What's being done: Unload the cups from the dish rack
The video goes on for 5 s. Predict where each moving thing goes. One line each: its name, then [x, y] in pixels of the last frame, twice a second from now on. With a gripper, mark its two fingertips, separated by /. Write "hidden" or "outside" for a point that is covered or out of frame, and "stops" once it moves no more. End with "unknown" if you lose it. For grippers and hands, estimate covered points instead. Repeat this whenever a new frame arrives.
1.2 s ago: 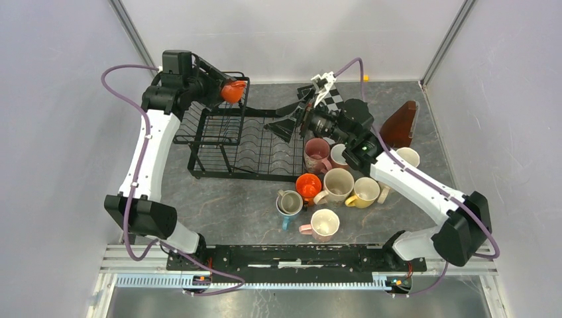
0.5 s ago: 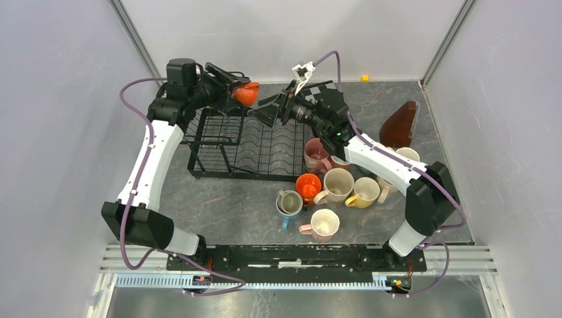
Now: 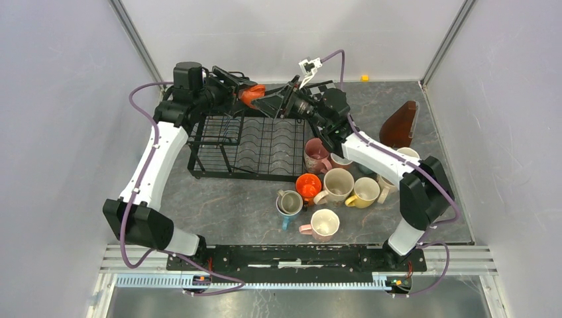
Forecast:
small orange cup: [253, 95] [258, 95] [262, 96] [269, 100] [298, 118] [325, 143] [323, 180] [322, 211] [323, 221] [323, 222] hidden
robot's left gripper: [252, 102]/[256, 85] [258, 101]/[261, 84] [261, 109]/[266, 86] [258, 108]/[264, 85] [247, 118]/[258, 101] [258, 148]/[275, 140] [241, 148]/[261, 142] [236, 147]/[256, 141] stops
robot's right gripper: [252, 100]/[260, 94] [255, 97]/[257, 96] [258, 99]/[258, 99] [267, 103]/[267, 103] [295, 121]/[295, 121] [324, 146]/[324, 146] [323, 193]/[323, 193] [320, 219]/[320, 219] [324, 227]/[324, 227] [321, 228]/[321, 228] [320, 230]/[322, 227]

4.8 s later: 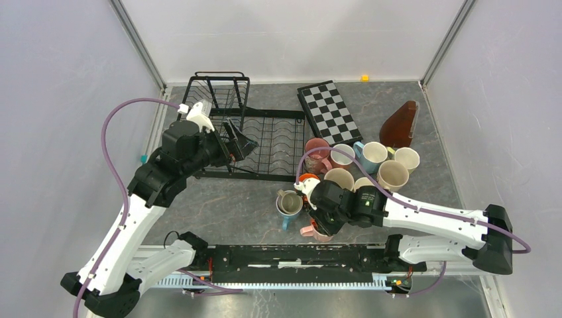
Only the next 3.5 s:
robot's left gripper: [235, 149]/[256, 143] [235, 150]/[256, 144] [235, 150]/[256, 145] [237, 152]/[257, 147] [247, 153]/[267, 151] [249, 146]/[270, 147] [244, 142]/[266, 143] [244, 142]/[266, 143]
robot's right gripper: [320, 230]/[322, 227] [319, 230]/[322, 225] [317, 226]/[322, 220] [306, 217]/[321, 200] [308, 168]/[331, 154] [325, 141]/[351, 129] stops

